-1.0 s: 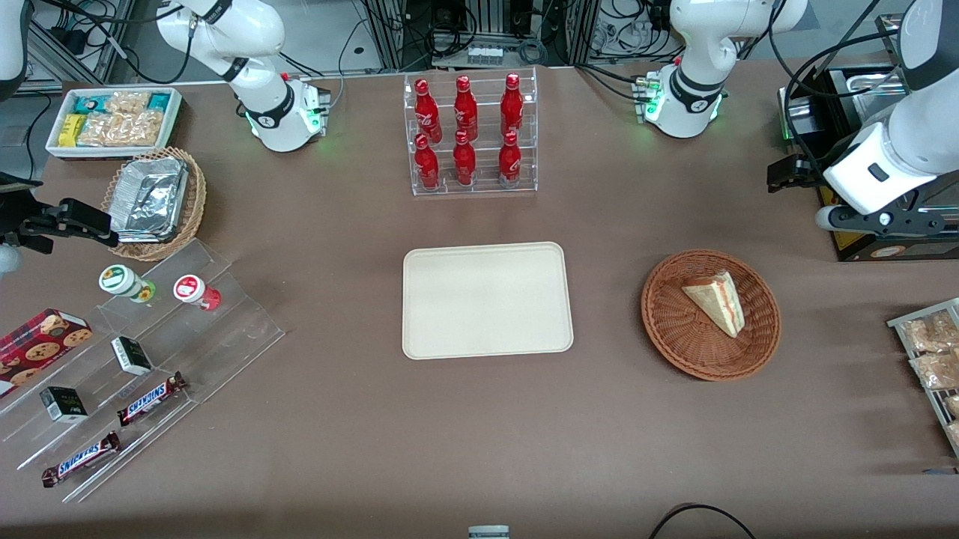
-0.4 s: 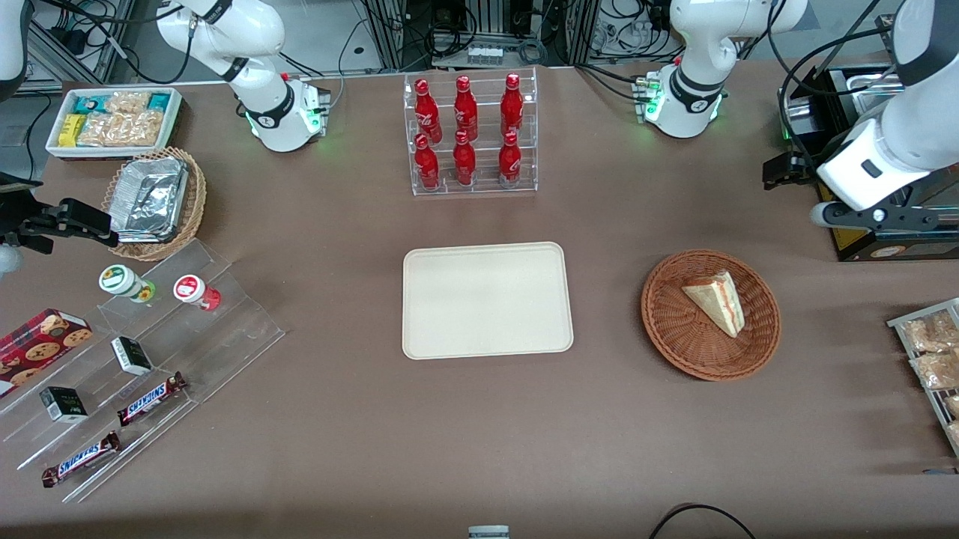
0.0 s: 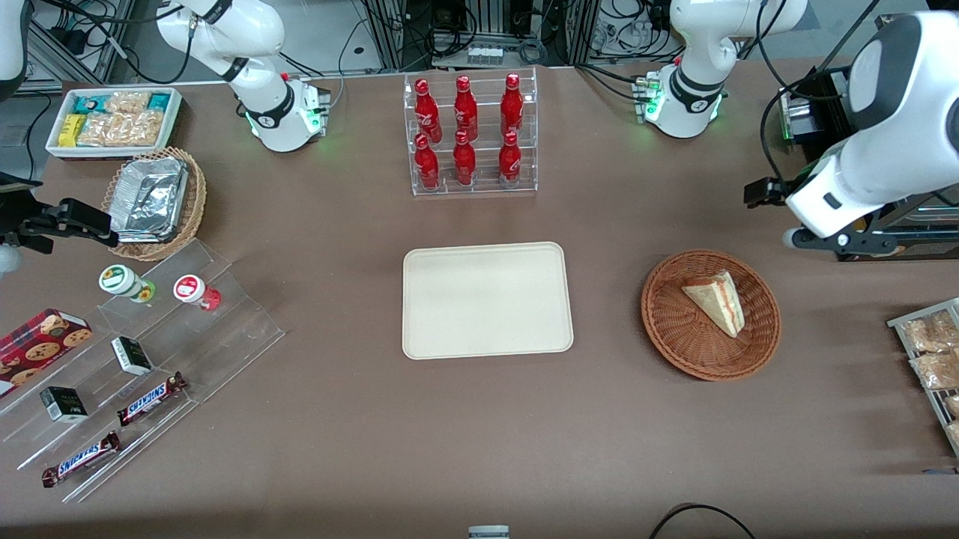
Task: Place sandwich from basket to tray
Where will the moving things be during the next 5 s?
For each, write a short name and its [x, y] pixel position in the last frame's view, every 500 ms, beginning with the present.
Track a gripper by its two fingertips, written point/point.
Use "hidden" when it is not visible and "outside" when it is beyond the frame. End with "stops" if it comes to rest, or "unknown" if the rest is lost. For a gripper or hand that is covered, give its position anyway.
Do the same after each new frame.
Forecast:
triangular sandwich: [716, 301] [716, 301] [716, 301] [716, 301] [716, 301] [716, 301] [716, 301] [716, 301] [701, 305] [681, 308] [603, 307]
gripper: [755, 201]/[812, 204] [746, 234]/[799, 230] [744, 272]/[790, 258] [733, 305]/[773, 285] [717, 307]/[752, 285] [713, 300]/[745, 278] [712, 299]/[742, 277] [716, 294]/[729, 283] [729, 291]/[736, 285] [682, 290]/[688, 288] [597, 280]/[604, 279]

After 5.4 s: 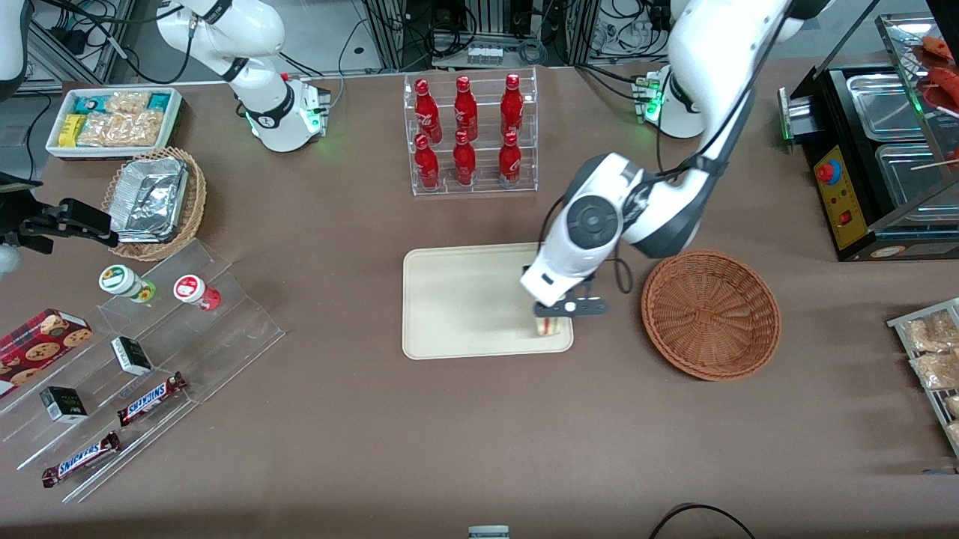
triangular sandwich: [547, 305] [513, 302] [498, 299] stops
gripper: [550, 283]/[557, 283] [507, 282]/[514, 281] [499, 280]/[506, 280] [496, 279]/[502, 279] [488, 279]/[508, 277] [475, 282]/[516, 278] [497, 277]/[543, 282] [584, 292]/[633, 305] [681, 285]/[735, 292] [720, 263]/[777, 266] [756, 243]/[815, 243]

